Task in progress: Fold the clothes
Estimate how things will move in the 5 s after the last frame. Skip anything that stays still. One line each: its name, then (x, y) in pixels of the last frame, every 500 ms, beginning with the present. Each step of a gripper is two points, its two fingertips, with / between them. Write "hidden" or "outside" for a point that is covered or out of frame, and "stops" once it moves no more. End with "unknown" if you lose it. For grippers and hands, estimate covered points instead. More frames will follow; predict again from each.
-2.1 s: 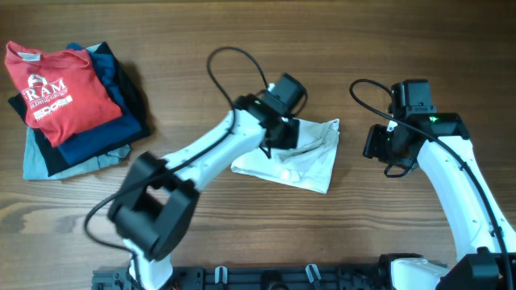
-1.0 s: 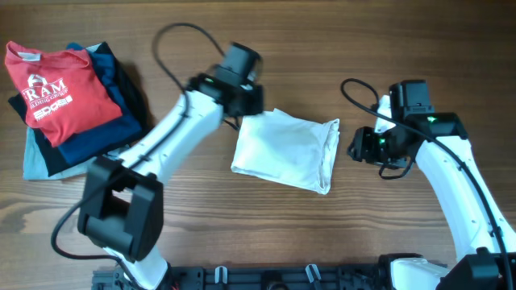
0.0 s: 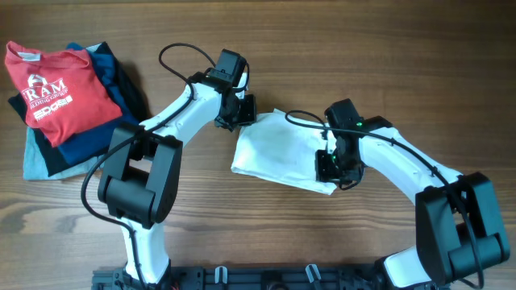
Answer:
white folded shirt: (288, 151) (288, 155) (284, 162) (283, 164) (282, 164) (282, 165) (284, 166) (284, 167) (282, 166) (281, 164) (281, 159)
robot's left gripper: (245, 119)/(249, 119) (243, 132)/(244, 132) (233, 174)/(235, 174) (224, 167)/(229, 166) (241, 101)/(276, 106) (266, 130)/(292, 136) (281, 141)/(293, 145) (278, 138)/(299, 146) (266, 138)/(294, 144) (236, 133)/(266, 132) (239, 130)/(268, 129)
robot's right gripper: (319, 179)/(328, 180) (332, 176)/(344, 178) (332, 150)/(348, 152) (339, 150)/(355, 152) (350, 145)/(371, 148) (350, 146)/(372, 150) (351, 150)/(373, 154) (344, 155)/(359, 157) (332, 171)/(342, 173) (319, 138)/(331, 140) (320, 134)/(333, 135)

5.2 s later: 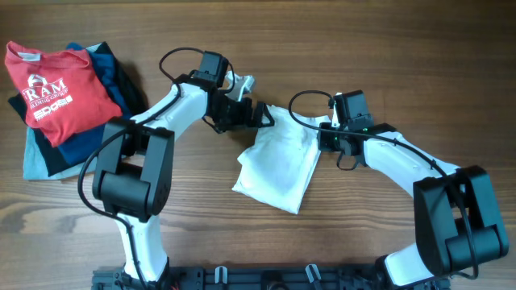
white folded shirt: (281, 158) (281, 158) (281, 158) (267, 153) (209, 127) (134, 88) (90, 72) (70, 80) (61, 83) stops
robot's left gripper: (244, 123)/(271, 123) (259, 120)/(280, 124) (269, 124)/(277, 126) (268, 130)/(268, 130) (195, 91)/(195, 91) (120, 63)/(120, 63) (43, 43)/(44, 43) (3, 61)/(4, 61) outside/(6, 80) outside/(20, 87) outside/(21, 84)
robot's right gripper: (320, 136)/(334, 137) (321, 138)/(335, 139) (323, 140)/(337, 141) (331, 148)/(346, 148) (360, 126)/(381, 128) (361, 129)/(382, 131) (360, 133)/(381, 135) stops

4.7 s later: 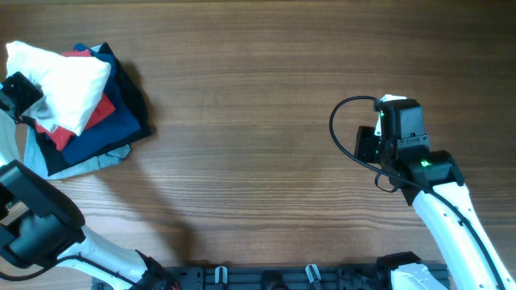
robot's left gripper: outside/(23, 89) outside/(4, 74) (36, 65)/(81, 47) (144, 99)/(187, 98) (134, 132)/(181, 132) (124, 153)/(175, 154) stops
robot's right gripper: (360, 136)/(381, 137) (350, 135)/(391, 138) (348, 109)/(390, 113) (357, 104)/(400, 109) (381, 139)/(429, 144) (379, 153)/(426, 158) (379, 153)/(425, 158) (379, 159)/(426, 161) (356, 153)/(400, 142) (349, 155)/(392, 145) (349, 155)/(392, 145)

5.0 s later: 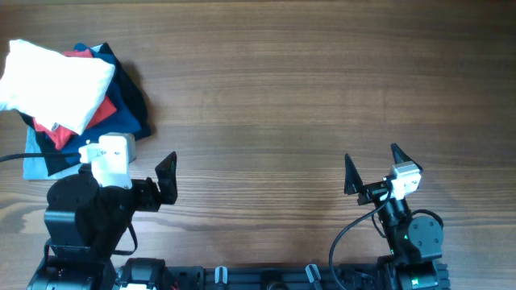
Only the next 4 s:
robot's left gripper: (125, 155)/(176, 156) (125, 156)/(176, 157) (134, 179)/(181, 181) (151, 151)/(194, 159) (153, 154)/(195, 161) (158, 154)/(199, 163) stops

